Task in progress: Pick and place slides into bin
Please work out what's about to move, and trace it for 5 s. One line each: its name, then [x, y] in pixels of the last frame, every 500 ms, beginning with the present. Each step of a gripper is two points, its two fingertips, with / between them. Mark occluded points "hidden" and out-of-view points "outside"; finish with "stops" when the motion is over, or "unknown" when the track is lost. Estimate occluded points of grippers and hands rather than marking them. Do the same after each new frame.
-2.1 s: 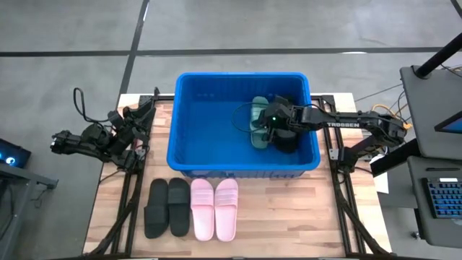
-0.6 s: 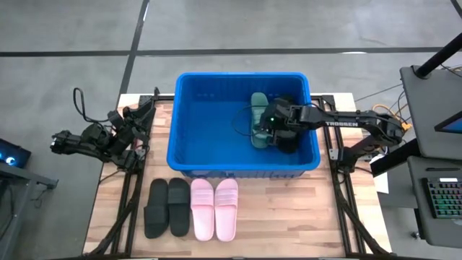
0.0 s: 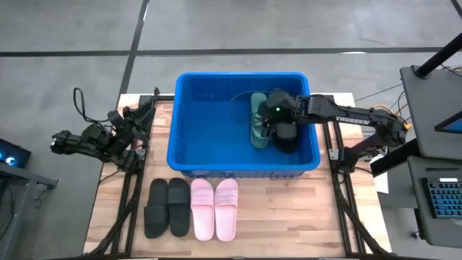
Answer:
pink slide: [226, 209] [226, 209] [226, 209] [226, 209] [226, 209] [226, 209] [226, 209] [228, 209] [229, 208] [231, 197] [240, 153]
robot's right gripper: [257, 118]/[259, 111] [247, 123]/[249, 115] [239, 176]/[238, 166] [229, 208]/[228, 194] [230, 219]/[228, 208] [227, 210]/[225, 202] [226, 205]/[224, 197] [226, 198]/[226, 195] [227, 194]/[227, 194] [226, 183]/[226, 183] [246, 130]/[246, 130]

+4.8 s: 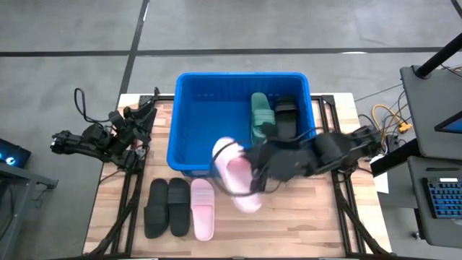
pink slide: [237, 174] [246, 121] [245, 100] [234, 104] [233, 110] [233, 116] [236, 118] stops
robot's right gripper: [238, 153]/[238, 153] [252, 101]/[252, 101] [248, 83]/[248, 83] [235, 85]/[235, 85] [232, 97]/[232, 97] [231, 101]/[231, 101] [234, 104]/[234, 104] [236, 104]/[236, 103] [238, 105]/[238, 105] [238, 105]/[238, 105] [239, 107]/[240, 102]

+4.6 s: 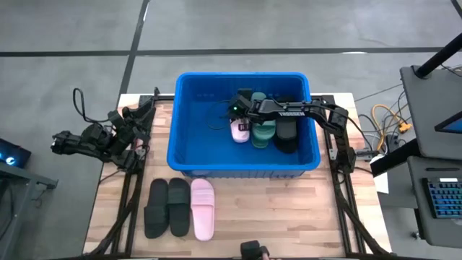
robot's right gripper: [239, 105]/[239, 105] [239, 108]/[240, 102] [238, 112]/[239, 105] [238, 113]/[238, 106] [240, 113]/[240, 106] [235, 113]/[235, 106] [240, 112]/[240, 106] [250, 103]/[250, 99] [253, 93]/[253, 93] [255, 98]/[255, 98] [255, 97]/[255, 97]

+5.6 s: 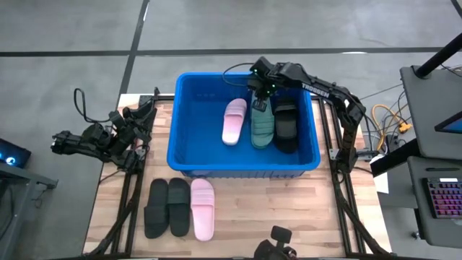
robot's right gripper: [255, 95]/[255, 95] [255, 96]/[255, 96] [256, 96]/[256, 96] [260, 99]/[260, 99] [261, 101]/[261, 101] [260, 100]/[260, 100] [259, 94]/[259, 94] [239, 100]/[239, 100] [238, 110]/[239, 104] [223, 110]/[224, 102] [232, 115]/[232, 108]

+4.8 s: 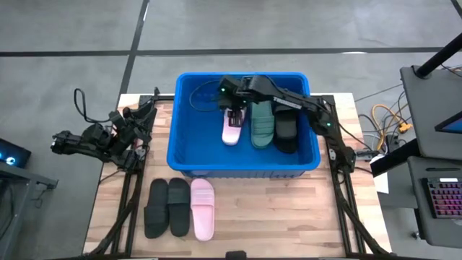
robot's left gripper: [152, 103]/[155, 108] [152, 103]/[155, 108] [152, 103]/[155, 108] [152, 103]/[155, 108] [152, 103]/[155, 108] [152, 103]/[155, 108] [152, 103]/[155, 108] [152, 103]/[155, 108] [152, 103]/[155, 108] [152, 103]/[155, 108] [157, 110]/[157, 119]
robot's right gripper: [228, 113]/[228, 106] [235, 117]/[234, 110] [233, 116]/[233, 111] [233, 115]/[233, 111] [236, 113]/[236, 113] [239, 113]/[239, 113] [240, 113]/[240, 113] [241, 116]/[240, 110] [238, 117]/[238, 108] [225, 110]/[228, 99] [237, 115]/[239, 103]

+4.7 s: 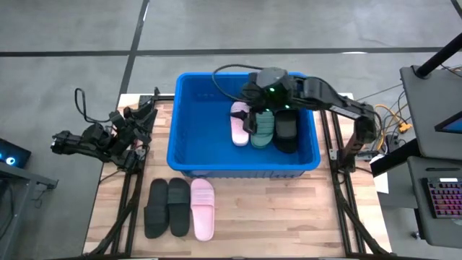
robot's left gripper: [152, 104]/[155, 109] [159, 110]/[159, 118] [160, 109]/[160, 117] [160, 110]/[160, 118] [163, 108]/[165, 115] [167, 109]/[170, 116] [169, 108]/[167, 118] [199, 136]/[198, 145] [219, 172]/[217, 188] [209, 197]/[206, 212] [208, 200]/[206, 214]
robot's right gripper: [229, 113]/[231, 100] [254, 121]/[255, 107] [301, 135]/[301, 123] [307, 125]/[307, 124] [319, 119]/[319, 119] [316, 127]/[316, 127] [318, 126]/[318, 126] [317, 127]/[317, 127] [315, 128]/[315, 128] stops

